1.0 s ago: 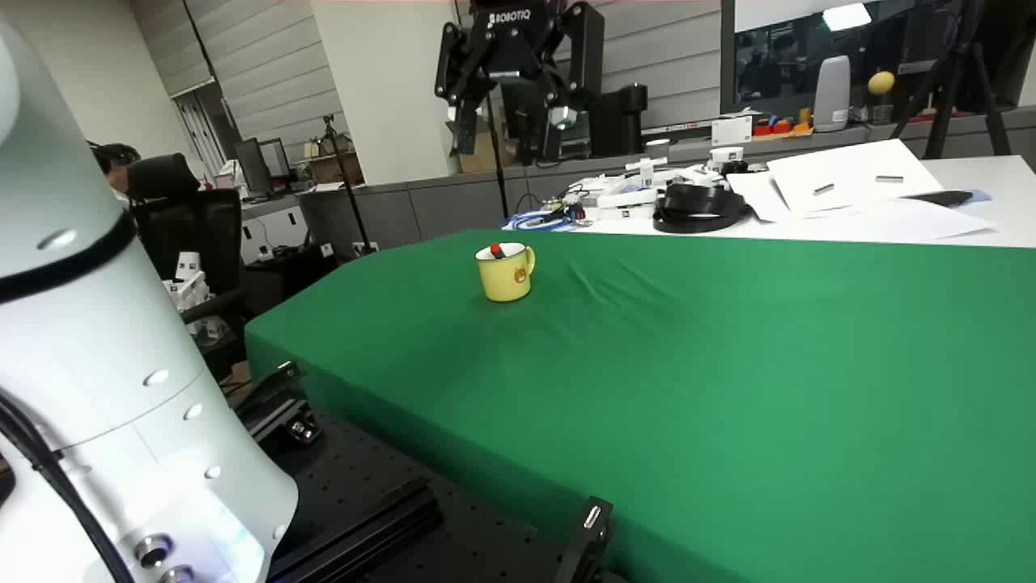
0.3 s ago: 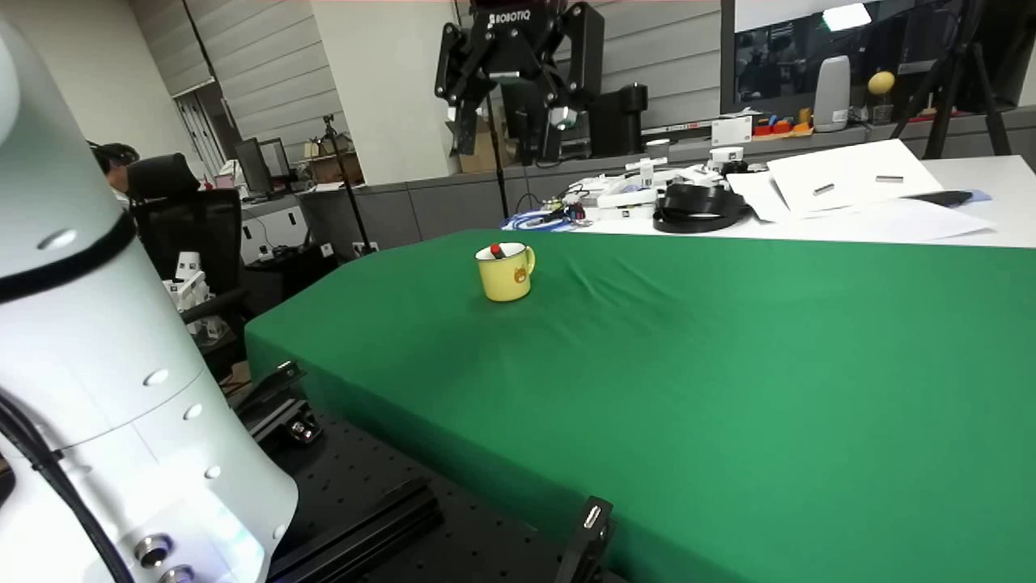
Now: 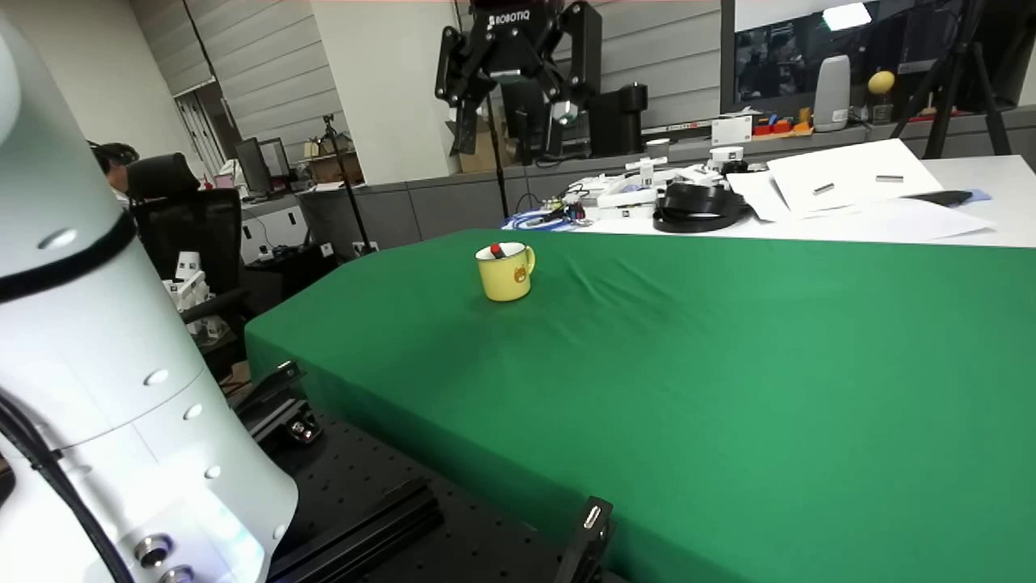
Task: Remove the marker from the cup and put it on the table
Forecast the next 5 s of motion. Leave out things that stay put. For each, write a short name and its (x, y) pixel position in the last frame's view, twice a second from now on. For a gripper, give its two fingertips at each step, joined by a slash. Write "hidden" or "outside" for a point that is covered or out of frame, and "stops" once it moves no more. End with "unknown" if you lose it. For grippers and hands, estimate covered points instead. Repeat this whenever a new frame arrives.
red-capped marker: (505, 269) (505, 269) (505, 269) (505, 269) (505, 269) (505, 269) (505, 269) (505, 269) (504, 268) (505, 235) (528, 213)
gripper: (551, 154)/(472, 153) (547, 135)/(474, 147) (525, 163)/(461, 172) (528, 176)/(469, 186) (526, 177)/(467, 187) (512, 202)/(458, 211) (521, 231)/(470, 239) (520, 249)/(482, 255) (505, 257)/(493, 259) (502, 231)/(490, 231) (528, 164)/(515, 165)

